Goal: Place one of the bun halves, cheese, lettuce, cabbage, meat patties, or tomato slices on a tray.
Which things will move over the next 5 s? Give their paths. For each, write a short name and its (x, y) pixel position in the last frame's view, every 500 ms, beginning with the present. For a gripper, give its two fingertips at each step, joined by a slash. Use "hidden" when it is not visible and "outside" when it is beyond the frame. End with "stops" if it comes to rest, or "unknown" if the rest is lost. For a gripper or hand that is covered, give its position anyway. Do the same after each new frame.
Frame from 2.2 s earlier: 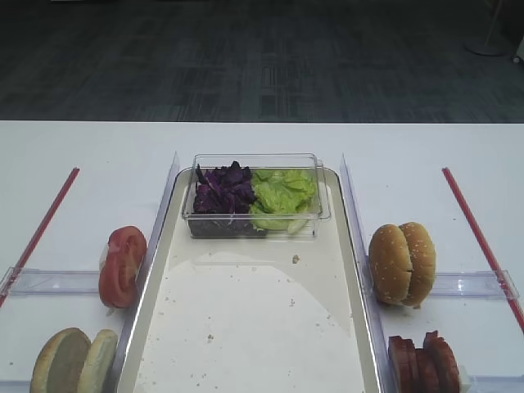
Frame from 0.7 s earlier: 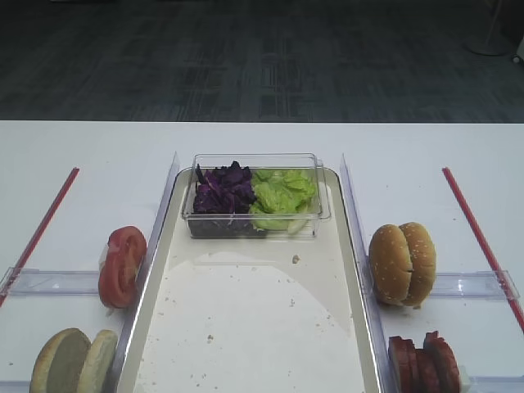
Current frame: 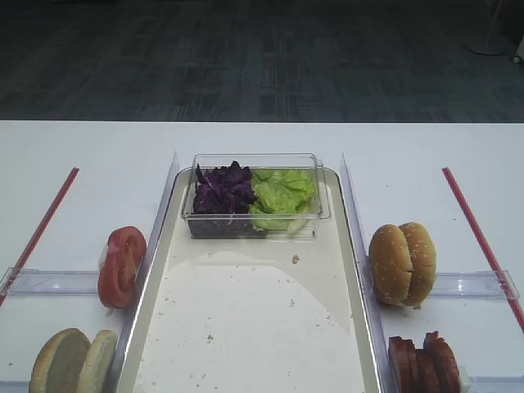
robot's left gripper: outside outside outside (44, 351)/(107, 356) (77, 356)/(139, 357) (76, 354)/(137, 354) (87, 371)/(141, 375) (84, 387)/(130, 391) (90, 382)/(109, 384) (90, 382)/(100, 384) (84, 386)/(92, 387)

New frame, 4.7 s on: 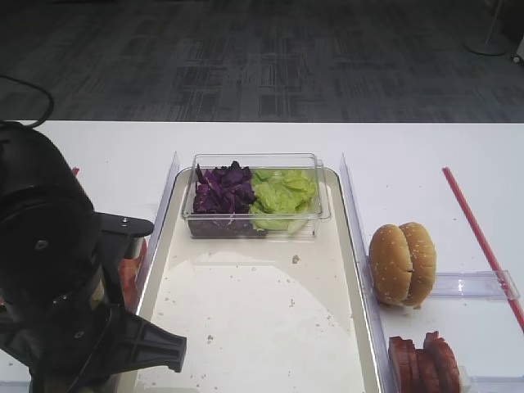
plain bun half: (97, 370) (92, 368) (87, 331) (68, 271) (78, 265) (179, 241) (248, 197) (257, 200) (256, 246) (258, 264) (260, 270)
robot's left gripper: (90, 383)/(99, 384) (86, 376)/(94, 377) (81, 317)/(89, 318) (59, 261)/(67, 262) (57, 259)/(65, 260) (168, 240)/(175, 239) (256, 189)/(261, 187) (238, 191)/(243, 188) (254, 242)/(259, 239) (259, 274)/(263, 272) (258, 273)/(263, 271)

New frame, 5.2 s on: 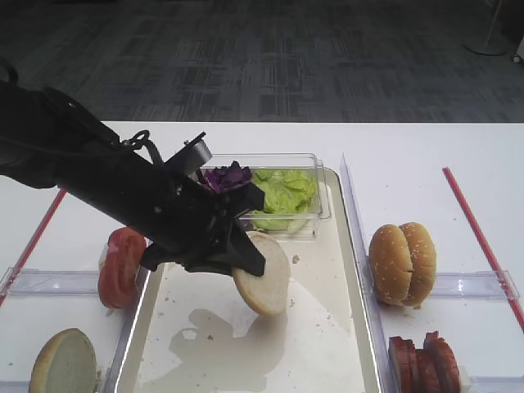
plain bun half: (261, 273) (259, 291) (254, 302) (249, 304) (245, 306) (245, 308) (245, 309) (247, 313) stops
robot's left gripper: (258, 273)/(262, 271) (256, 289)/(263, 286) (247, 286)/(261, 277) (241, 288)/(267, 274) (233, 294)/(270, 273) (229, 294)/(273, 269) (227, 294)/(274, 268) (225, 293)/(271, 266) (218, 291)/(264, 262) (221, 271)/(266, 241) (232, 190)/(280, 154)

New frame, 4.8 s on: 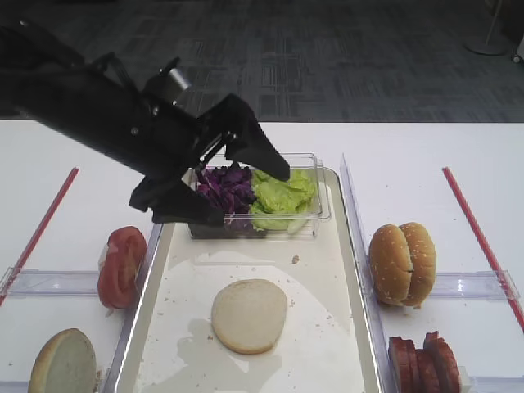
robot's left gripper: (233, 216)/(279, 181) (237, 136)/(289, 94) (216, 121)/(270, 82) (149, 121)/(200, 88) (79, 136)/(139, 125) (31, 116)/(95, 117) (17, 109)/(83, 114) outside/(36, 107) outside/(5, 97) outside outside

